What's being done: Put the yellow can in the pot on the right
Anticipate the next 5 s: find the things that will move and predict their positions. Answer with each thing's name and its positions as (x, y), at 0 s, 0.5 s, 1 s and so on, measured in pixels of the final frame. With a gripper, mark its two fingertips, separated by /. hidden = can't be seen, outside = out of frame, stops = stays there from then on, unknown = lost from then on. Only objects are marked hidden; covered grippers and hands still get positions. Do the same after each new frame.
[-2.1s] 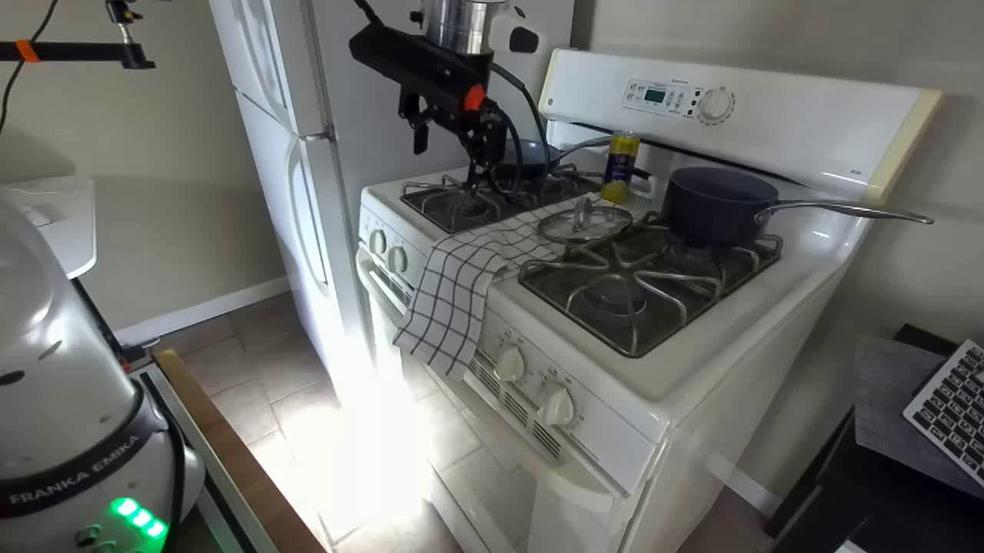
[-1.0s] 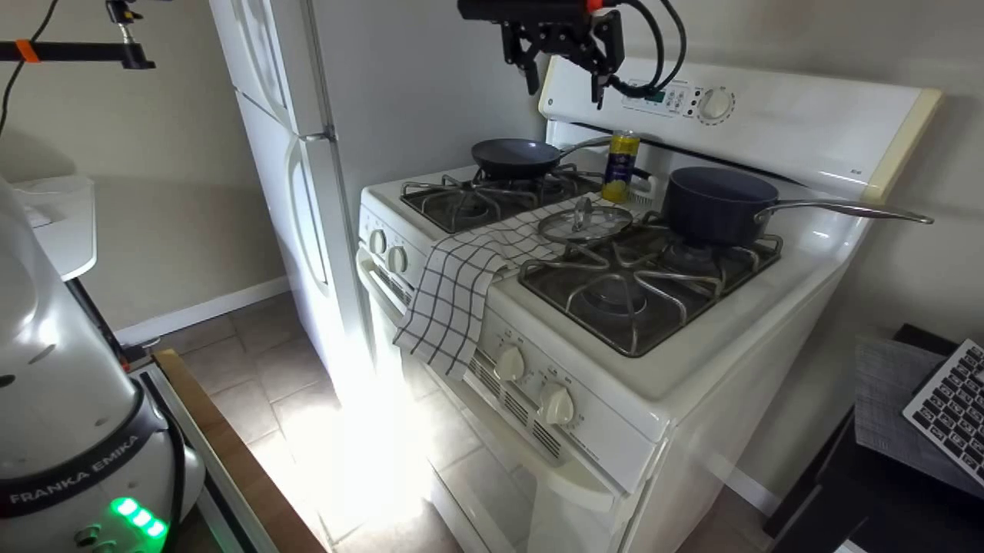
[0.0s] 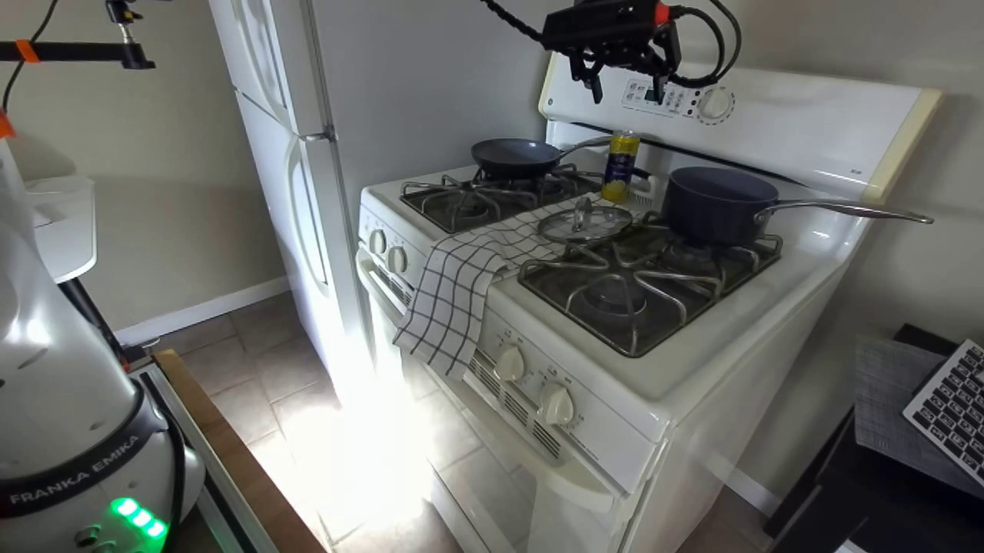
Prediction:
yellow can: (620, 167) (620, 167) (620, 167) (620, 167) (620, 167) (620, 167) (620, 167) (618, 166) (616, 164) (618, 137) (634, 111)
gripper: (657, 97)/(602, 102) (679, 82)/(627, 91) (648, 105)/(603, 106) (652, 104)/(607, 103) (645, 129)/(606, 124) (645, 136)/(609, 128) (646, 144)/(612, 134) (642, 148)/(613, 139) (638, 148)/(616, 141) (638, 108)/(613, 106) (643, 85)/(615, 86)

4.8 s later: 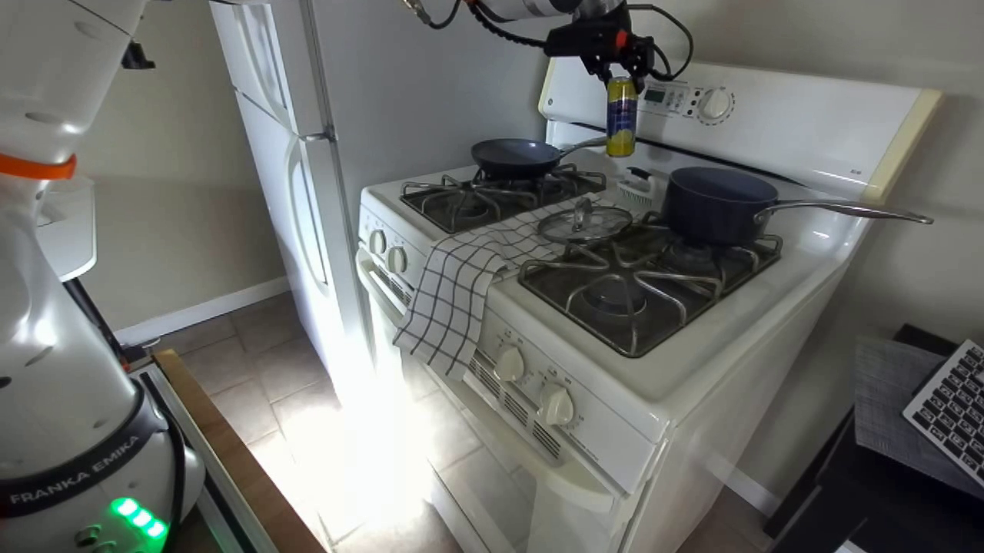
yellow can: (621, 117) (655, 104) (721, 94) (726, 122) (719, 146) (724, 168) (720, 161) (718, 162) (716, 164) (721, 166) (722, 171)
gripper: (641, 91)/(614, 91) (676, 71)/(646, 75) (745, 53)/(710, 59) (749, 91)/(718, 87) (743, 122)/(718, 112) (750, 147)/(726, 133) (751, 135)/(728, 121) (744, 141)/(722, 127) (746, 145)/(724, 132) (753, 146)/(729, 135) (752, 148)/(729, 138)

